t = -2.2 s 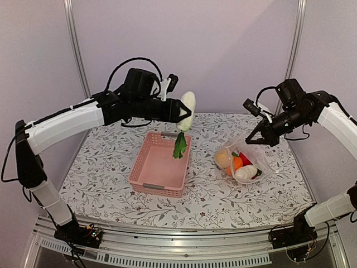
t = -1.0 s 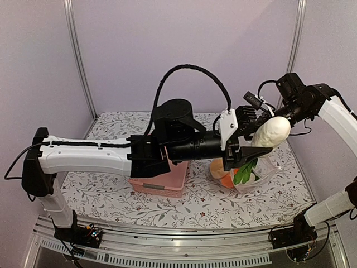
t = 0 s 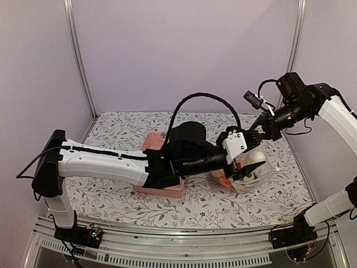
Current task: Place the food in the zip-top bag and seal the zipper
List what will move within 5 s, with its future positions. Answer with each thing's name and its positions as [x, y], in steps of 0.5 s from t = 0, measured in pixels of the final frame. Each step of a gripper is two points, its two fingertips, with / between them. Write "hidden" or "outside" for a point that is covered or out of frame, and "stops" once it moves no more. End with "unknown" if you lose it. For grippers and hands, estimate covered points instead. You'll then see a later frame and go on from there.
white radish with green leaves: [254, 163] [258, 167] hidden [261, 170] [258, 169] [264, 164] [254, 176] [243, 174] [237, 168] stops
clear zip-top bag: [244, 166] [244, 166] [244, 166] [246, 167] [245, 163] [248, 156] [241, 167] [231, 167] [224, 162] [224, 160] [223, 159]
pale toy cabbage: [245, 178] hidden hidden [244, 178] [235, 173] [234, 172] [227, 180] [220, 180] [215, 176] stops
orange toy fruit: [227, 179] [226, 179] hidden [234, 186] [226, 180] [230, 176] [221, 186] [216, 188] [213, 186] stops
yellow toy fruit: [219, 170] hidden hidden [223, 175] [216, 169] [220, 169] [211, 176] [206, 173] [203, 167] stops
red toy pepper: [239, 168] hidden hidden [252, 193] [243, 188] [249, 181] [239, 189] [236, 190] [233, 187] stops
dark purple toy food: [254, 176] hidden hidden [220, 185] [212, 178] hidden hidden hidden [219, 170] stops
robot's left gripper: [255, 136]/[265, 163] [264, 145]/[271, 167] [250, 178]/[254, 193] [252, 174]/[252, 174] [257, 140]/[257, 140] [260, 152]/[260, 152] [251, 156]/[251, 156] [240, 156]/[240, 156] [224, 142]/[224, 142] stops
robot's right gripper: [245, 137]/[245, 137] [244, 136]/[244, 136] [244, 138]/[244, 138] [245, 132]/[245, 132] [244, 125]/[244, 125] [244, 121]/[244, 121] [240, 127]/[240, 125] [263, 113]/[265, 107] [265, 140]/[265, 132] [259, 145]/[258, 136] [251, 141]/[250, 136]

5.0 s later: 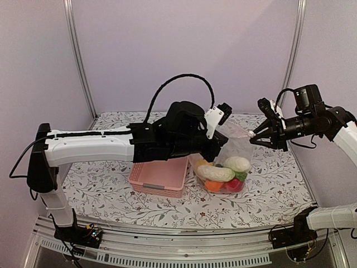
white radish with green leaves: [238, 166] [238, 164] [239, 163] [245, 169] [246, 171] [246, 172] [246, 172] [246, 169] [245, 163] [247, 158] [253, 153]
clear zip-top bag: [223, 159] [222, 157] [222, 156] [226, 162] [227, 164] [227, 165] [227, 165] [224, 165] [224, 162] [227, 158] [236, 154]
pale toy cabbage: [216, 174] [216, 173] [218, 172] [222, 176] [223, 179] [224, 180] [224, 180] [226, 180] [227, 177] [231, 173] [241, 168]
orange toy fruit: [214, 184] [215, 183] [217, 182] [222, 187] [223, 189] [223, 190] [223, 190] [225, 190] [227, 188] [231, 184] [241, 181]
yellow toy fruit: [204, 166] [205, 166] [206, 167] [212, 170] [213, 172] [213, 172] [213, 172] [212, 174] [212, 174] [215, 172] [224, 172]
red toy pepper: [234, 184] [235, 183] [237, 181] [242, 187] [242, 189] [243, 190] [244, 190] [246, 186] [247, 180] [250, 176] [257, 170]
dark purple toy food: [219, 168] [219, 168] [219, 168] [224, 171] [225, 172] [225, 173] [225, 173] [223, 173] [222, 173] [221, 175] [226, 182]
robot's left gripper: [226, 140]/[226, 140] [225, 139]/[225, 139] [221, 127]/[229, 134] [242, 115]/[251, 128] [256, 130]/[260, 139] [257, 132]/[260, 139] [257, 131]/[259, 137] [258, 135]/[259, 137] [252, 129]/[253, 131] [246, 127]/[247, 128] [232, 133]/[233, 135]
robot's right gripper: [250, 141]/[250, 136] [249, 137]/[249, 136] [251, 133]/[251, 133] [255, 139]/[255, 139] [256, 142]/[256, 142] [257, 143]/[257, 143] [257, 143]/[257, 143] [256, 141]/[256, 141] [253, 132]/[253, 132] [256, 125]/[256, 125] [264, 117]/[264, 117]

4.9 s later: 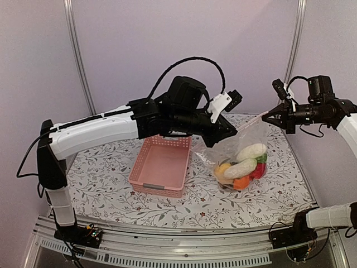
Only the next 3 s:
white radish with green leaves: [253, 153] [253, 151] [254, 149] [255, 142] [247, 140] [241, 150] [242, 163]
clear zip-top bag: [235, 154] [238, 152] [240, 151] [238, 140] [235, 141] [231, 155] [228, 167]
pale toy cabbage: [240, 169] [242, 167] [245, 165] [242, 154] [233, 150] [227, 160] [225, 170]
orange toy fruit: [241, 181] [243, 179] [245, 177] [243, 168] hidden hidden [225, 155]
yellow toy fruit: [224, 173] [226, 171] [228, 171] [227, 162] [219, 149] [214, 149] [214, 156]
red toy pepper: [257, 170] [258, 167] [259, 165] [258, 159] hidden hidden [237, 144]
dark purple toy food: [226, 182] [228, 181] [229, 180] [229, 173] [226, 153] [223, 142] [219, 143]
robot's left gripper: [234, 132]/[235, 133] [218, 140]/[219, 142] [207, 147]/[208, 148] [206, 137]/[207, 138] [204, 113]/[205, 114] [205, 173]/[209, 187] [138, 98]/[163, 110]
robot's right gripper: [264, 117]/[264, 117] [265, 116]/[265, 116] [266, 114]/[266, 114] [266, 111]/[266, 111] [263, 106]/[263, 106] [270, 163]/[274, 148] [274, 112]/[286, 100]

